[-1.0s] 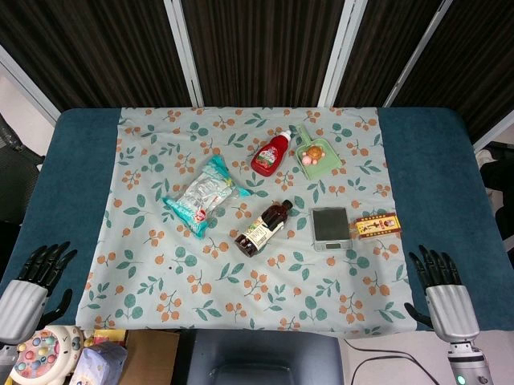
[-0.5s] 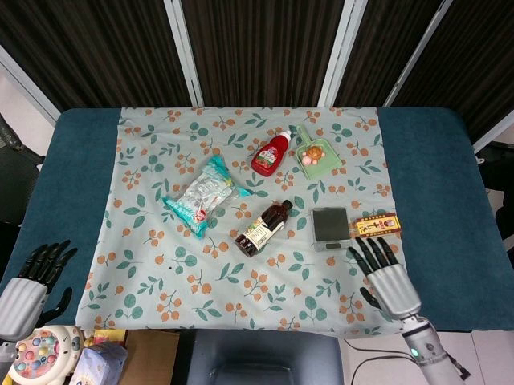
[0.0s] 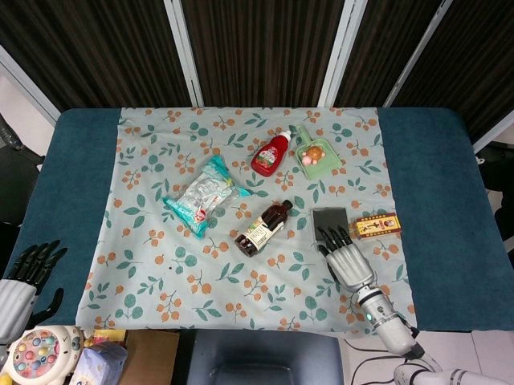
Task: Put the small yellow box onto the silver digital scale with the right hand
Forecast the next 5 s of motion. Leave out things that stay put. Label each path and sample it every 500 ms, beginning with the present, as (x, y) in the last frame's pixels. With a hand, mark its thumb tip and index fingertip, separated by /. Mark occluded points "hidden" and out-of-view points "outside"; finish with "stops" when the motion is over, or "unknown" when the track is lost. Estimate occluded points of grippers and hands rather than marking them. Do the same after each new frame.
small yellow box: (377, 225) (377, 225) (377, 225) (377, 225) (377, 225) (377, 225) (377, 225) (378, 224) (375, 218) (351, 210) (341, 216)
right robot hand: (328, 264)/(319, 246) (331, 261)/(323, 244) (328, 261)/(320, 244) (328, 261)/(319, 244) (337, 257)/(326, 231) (375, 260)/(369, 216) (381, 247)/(375, 213) (376, 236)/(371, 210) (373, 230)/(368, 205) (350, 222)/(345, 196) (340, 228)/(333, 202)

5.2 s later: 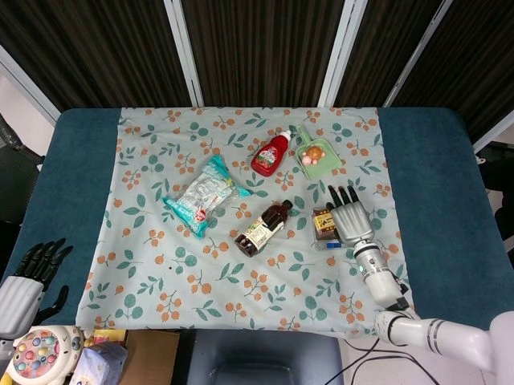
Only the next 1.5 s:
right robot hand: (336, 230)/(328, 205) (341, 239)/(328, 202) (367, 266)/(361, 215) (406, 305)/(414, 250)

